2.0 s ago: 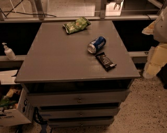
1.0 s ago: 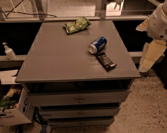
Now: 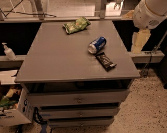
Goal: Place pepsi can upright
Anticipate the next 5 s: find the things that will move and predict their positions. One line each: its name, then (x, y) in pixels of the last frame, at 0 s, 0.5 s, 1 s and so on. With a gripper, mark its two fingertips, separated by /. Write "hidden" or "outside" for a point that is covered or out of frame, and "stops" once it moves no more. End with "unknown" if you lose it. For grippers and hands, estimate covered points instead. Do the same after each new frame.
robot gripper with yellow fingers: (122, 18)/(135, 53) (120, 19)/(133, 55) (112, 20)/(129, 53) (102, 20)/(122, 49) (95, 22)/(118, 47) (89, 24)/(114, 44) (88, 25)/(114, 44) (87, 27)/(113, 44) (88, 28)/(115, 44) (89, 30)/(115, 46) (90, 32)/(116, 47)

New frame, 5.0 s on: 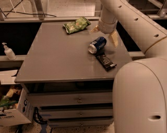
blue Pepsi can: (97, 45) (97, 45) (97, 45) (96, 44) (94, 42) (95, 40) (95, 40) (94, 39) (91, 38) (89, 37) (88, 36)
robot gripper with yellow fingers: (90, 32)/(116, 47) (88, 36)/(111, 50) (86, 39)/(107, 52) (89, 42)/(103, 49) (89, 41)/(101, 46) (89, 39)/(101, 44) (89, 38)/(102, 43) (87, 38)/(101, 41) (83, 36)/(97, 39) (82, 36)/(95, 38) (80, 35)/(93, 36)

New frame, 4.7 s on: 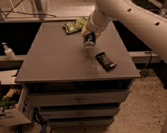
blue Pepsi can: (89, 37) (87, 35) (83, 32) (80, 32) (78, 32) (78, 31) (79, 31) (81, 32) (81, 32) (80, 33) (82, 33)
robot gripper with yellow fingers: (82, 36)/(96, 38) (79, 35)/(92, 35) (75, 33)/(87, 31) (72, 32)/(83, 30) (70, 32)/(81, 29) (70, 32)/(80, 28) (72, 33)/(79, 27) (74, 34)/(80, 27) (75, 35)/(80, 27) (74, 35)/(79, 27) (76, 36)/(81, 28)

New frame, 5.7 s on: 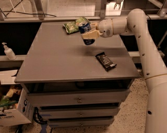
blue Pepsi can: (87, 33) (90, 35) (92, 37) (93, 38) (93, 40) (94, 40) (95, 40) (96, 42) stops
robot gripper with yellow fingers: (82, 37)/(86, 28) (85, 39)/(89, 29) (87, 40)/(91, 31) (88, 41)/(92, 33) (89, 43)/(93, 34) (89, 43)/(93, 34) (90, 45)/(94, 34) (93, 49)/(96, 31) (96, 49)/(96, 30) (98, 47)/(98, 27) (97, 46)/(98, 27)

